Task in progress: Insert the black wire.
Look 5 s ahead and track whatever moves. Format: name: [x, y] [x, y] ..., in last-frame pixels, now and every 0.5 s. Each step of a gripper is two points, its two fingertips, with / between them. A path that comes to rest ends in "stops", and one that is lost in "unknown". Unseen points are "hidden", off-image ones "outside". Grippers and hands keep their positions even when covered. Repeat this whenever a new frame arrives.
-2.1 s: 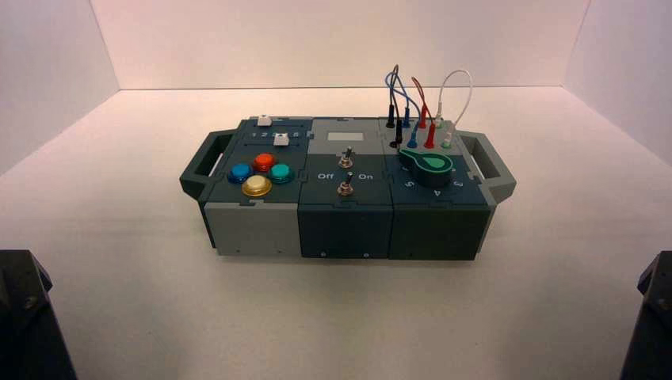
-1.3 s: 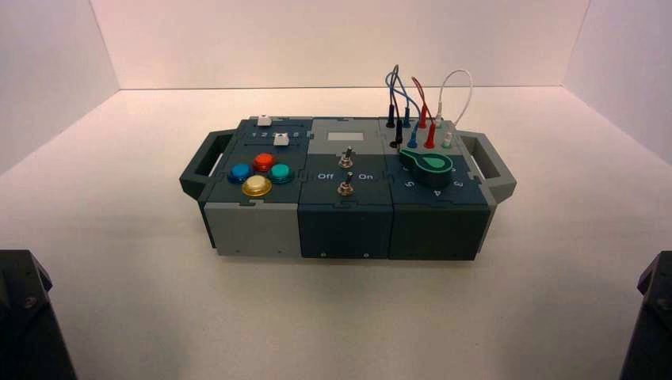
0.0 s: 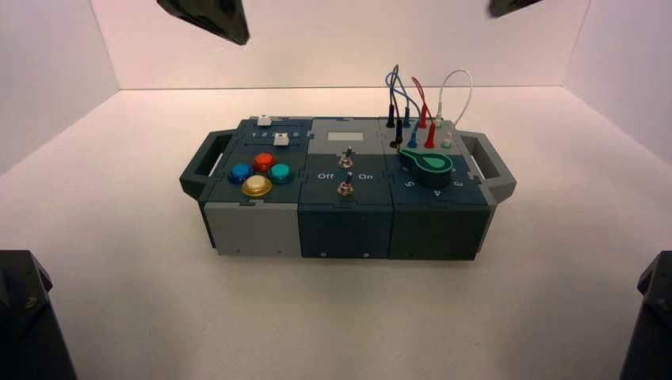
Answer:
robot's left gripper: [235, 28]/[236, 28] [268, 59]/[268, 59] [277, 63]/[277, 63] [279, 77]/[279, 77] [282, 75]/[282, 75] [281, 72]/[282, 72] [281, 70]/[281, 70] [280, 72]/[280, 72] [290, 103]/[290, 103] [283, 130]/[284, 131] [305, 139]/[305, 139]
robot's right gripper: outside [442, 29]/[476, 32] [398, 80]/[443, 73] [385, 103]/[448, 95] [374, 113]/[433, 103] [376, 124]/[430, 111] [378, 128]/[427, 114] [378, 128]/[421, 117] [378, 129]/[420, 118] stops

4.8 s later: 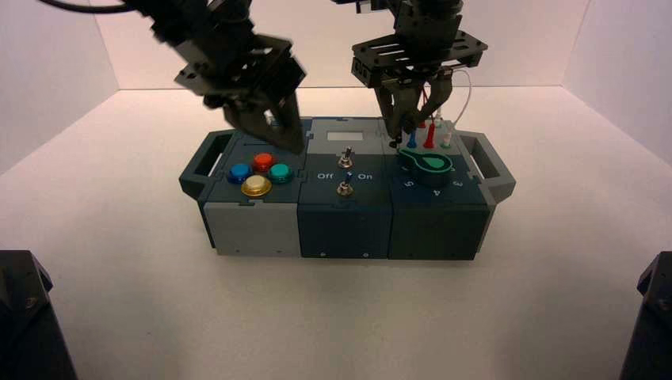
robot's left gripper: [299, 152]/[299, 153] [315, 94]/[315, 93] [319, 163]/[319, 163] [323, 155]/[324, 155] [316, 160]/[316, 160] [317, 155]/[317, 155] [317, 153]/[317, 152] [319, 149]/[319, 149] [324, 115]/[324, 115] [331, 94]/[332, 94] [332, 98]/[332, 98]
robot's right gripper: [379, 134]/[421, 122] [379, 134]/[422, 122] [378, 134]/[422, 122] [376, 129]/[420, 117] [377, 129]/[421, 117] [399, 128]/[405, 126] [400, 108]/[407, 106] [401, 104]/[408, 102] [401, 99]/[408, 97] stops

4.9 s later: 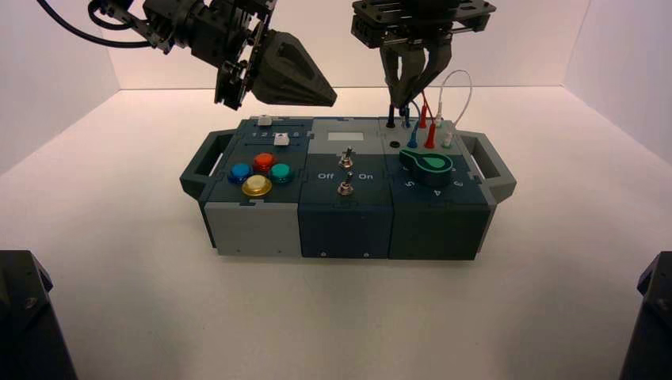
robot's left gripper: [332, 98]/[332, 98] [334, 105]/[334, 105] [335, 108]/[335, 108] stops
robot's right gripper: [399, 97]/[405, 96] [390, 98]/[397, 97] [390, 107]/[396, 106] [396, 111]/[402, 110] [396, 114]/[402, 113] [394, 113]/[400, 111] [394, 115]/[400, 114] [393, 114]/[399, 113] [392, 121]/[398, 119] [392, 122]/[398, 120] [396, 127]/[403, 126]

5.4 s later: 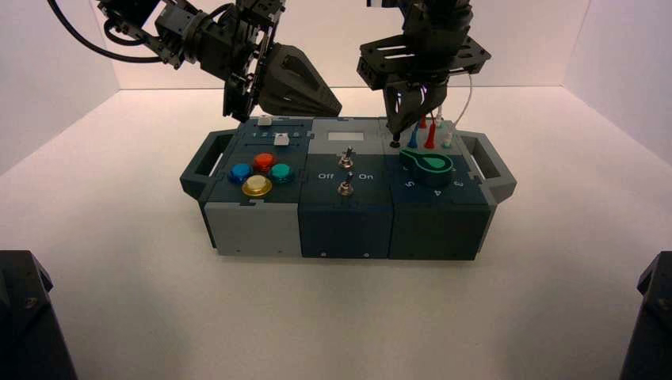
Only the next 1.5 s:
robot's right gripper: [396, 127]/[403, 125] [393, 134]/[399, 132] [391, 134]/[398, 132] [383, 131]/[415, 123]

